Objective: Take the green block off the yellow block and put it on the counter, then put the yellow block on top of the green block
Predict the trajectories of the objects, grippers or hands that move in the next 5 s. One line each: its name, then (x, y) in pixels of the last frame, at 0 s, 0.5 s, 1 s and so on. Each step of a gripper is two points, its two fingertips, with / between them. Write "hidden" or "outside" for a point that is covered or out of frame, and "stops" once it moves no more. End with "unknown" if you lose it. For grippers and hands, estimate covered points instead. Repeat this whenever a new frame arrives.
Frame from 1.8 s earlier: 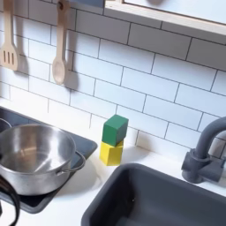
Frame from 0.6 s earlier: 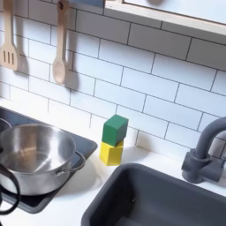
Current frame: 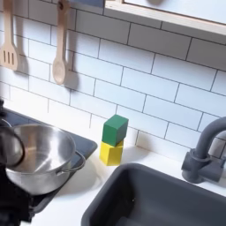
gripper: outside (2, 191)/(7, 192) (20, 149)/(20, 149) (22, 109)/(22, 109) (18, 83)/(18, 83) (12, 53)/(12, 53) (8, 25)/(8, 25) (13, 7)/(13, 7) outside outside outside

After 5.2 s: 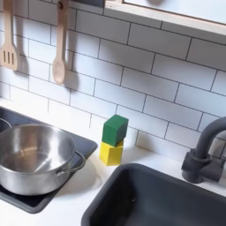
gripper: outside outside outside outside outside (46, 30)/(46, 30) (47, 93)/(47, 93) (31, 135)/(31, 135) (33, 168)/(33, 168) (45, 213)/(45, 214) (26, 223)/outside

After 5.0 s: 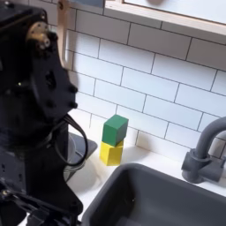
gripper: (26, 223)/outside (11, 216)/outside (6, 215)/outside (7, 213)/outside (22, 192)/(64, 210) (61, 138)/(98, 150) (80, 80)/(117, 88) (81, 57)/(121, 63) (95, 28)/(135, 32) (98, 4)/(139, 8) (108, 3)/(147, 6)

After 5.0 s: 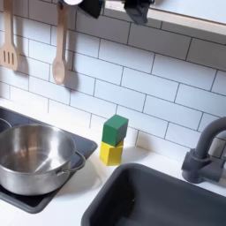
gripper: (108, 3)/(147, 6) outside outside outside outside outside outside outside outside (115, 37)/(152, 41) (89, 91)/(126, 98)

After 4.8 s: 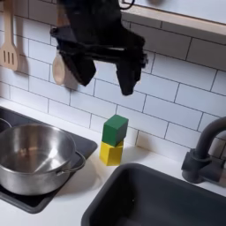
gripper: (99, 72)/(136, 78) (78, 117)/(115, 127) (48, 165)/(86, 181) (29, 210)/outside (19, 224)/outside (17, 224)/outside (19, 216)/outside (25, 180)/(63, 196) (22, 161)/(58, 174) (17, 152)/(50, 164) (12, 146)/(43, 157)

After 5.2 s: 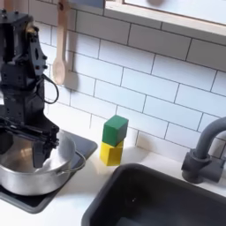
stainless steel pot: (36, 159) (36, 160) (36, 161) (33, 161) (29, 160) (21, 157) (15, 150) (7, 145) (0, 140) (0, 138) (0, 137)
gripper: (12, 146)/(42, 156) (16, 153)/(45, 164) (17, 163)/(45, 173) (16, 163)/(43, 172) (5, 148)/(33, 155) (0, 145)/(28, 152) outside/(20, 143) outside/(18, 138) outside/(13, 129) outside/(13, 125) outside/(11, 120)

